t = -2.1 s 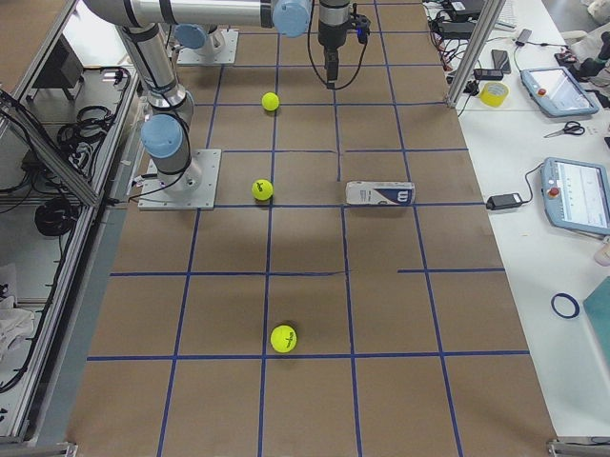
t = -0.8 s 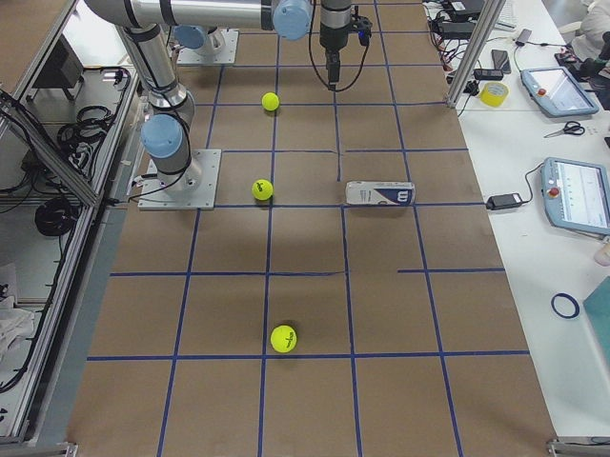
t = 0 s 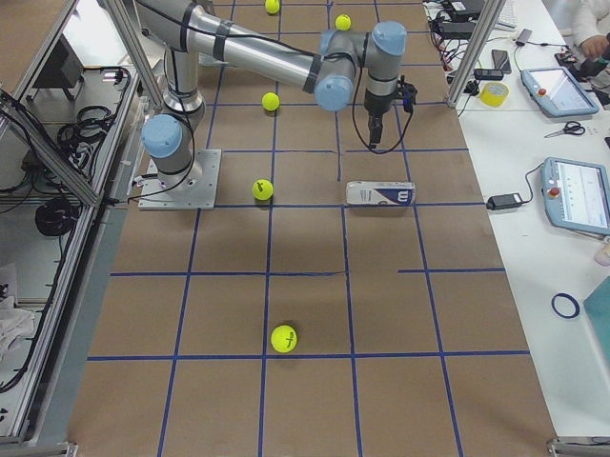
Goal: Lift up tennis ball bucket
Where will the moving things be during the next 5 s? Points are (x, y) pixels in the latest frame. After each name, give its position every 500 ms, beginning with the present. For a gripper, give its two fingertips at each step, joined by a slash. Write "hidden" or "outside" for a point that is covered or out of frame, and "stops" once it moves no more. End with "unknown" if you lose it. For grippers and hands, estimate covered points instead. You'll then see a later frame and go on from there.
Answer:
tennis ball can: (379, 193) (379, 193) (379, 193) (379, 193) (379, 193) (379, 193) (378, 174) (366, 140) (355, 119) (348, 106) (341, 93)
robot's right gripper: (372, 127)/(372, 148) (384, 165)/(385, 184) (382, 180)/(383, 200) (377, 185)/(379, 205) (377, 187)/(379, 207) (376, 192)/(377, 206) (373, 171)/(377, 184) (359, 135)/(371, 144) (345, 113)/(358, 116) (337, 101)/(351, 101) (332, 97)/(346, 96)

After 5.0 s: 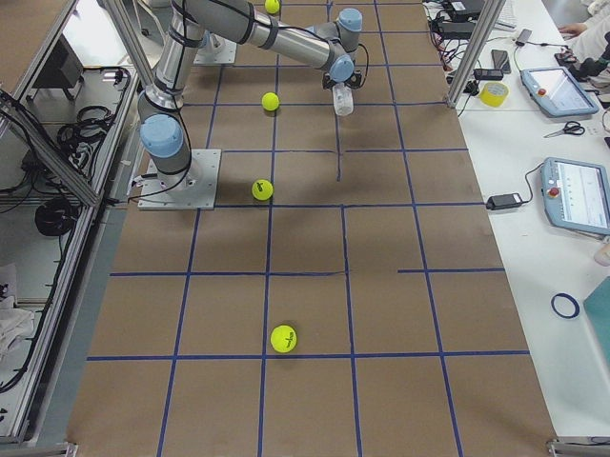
robot's left gripper: outside outside outside (333, 7)/(336, 17) (342, 43)/(345, 48) (352, 59)/(356, 62) (347, 71)/(353, 73) stops
robot's right gripper: (332, 96)/(346, 96) (332, 100)/(348, 100) (327, 94)/(349, 95) (327, 87)/(348, 94) (329, 84)/(347, 98) (332, 79)/(341, 95) (337, 67)/(340, 83) (335, 50)/(337, 69) (332, 52)/(335, 71) (323, 54)/(326, 74) (323, 57)/(325, 77)

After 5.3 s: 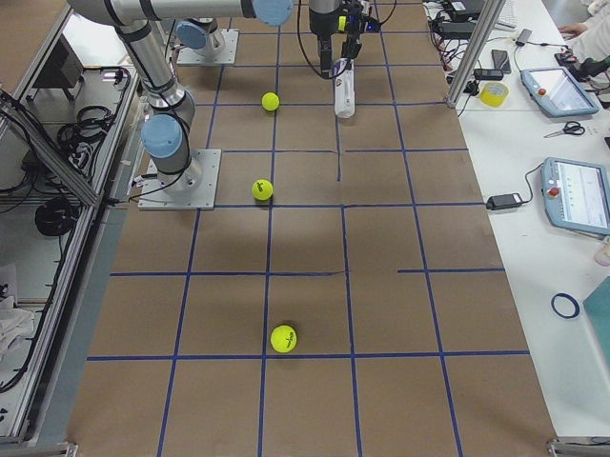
tennis ball can: (344, 89) (342, 81) (341, 73) (350, 61) (359, 50) (365, 48) (367, 50) (366, 54) stops
robot's left gripper: (348, 70)/(348, 70) (347, 66)/(347, 66) (349, 54)/(349, 54) (363, 34)/(363, 34) (358, 40)/(358, 40) (366, 39)/(366, 39) (368, 49)/(368, 49) (367, 52)/(366, 54) (367, 35)/(365, 49) (357, 9)/(354, 23) outside/(319, 2)

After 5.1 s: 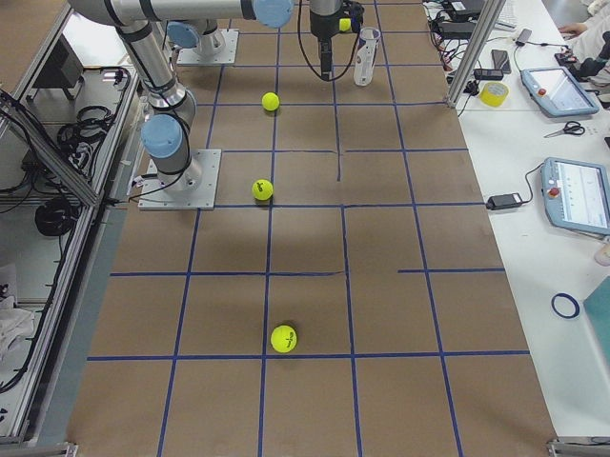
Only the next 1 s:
robot's left gripper: outside/(312, 3) outside outside

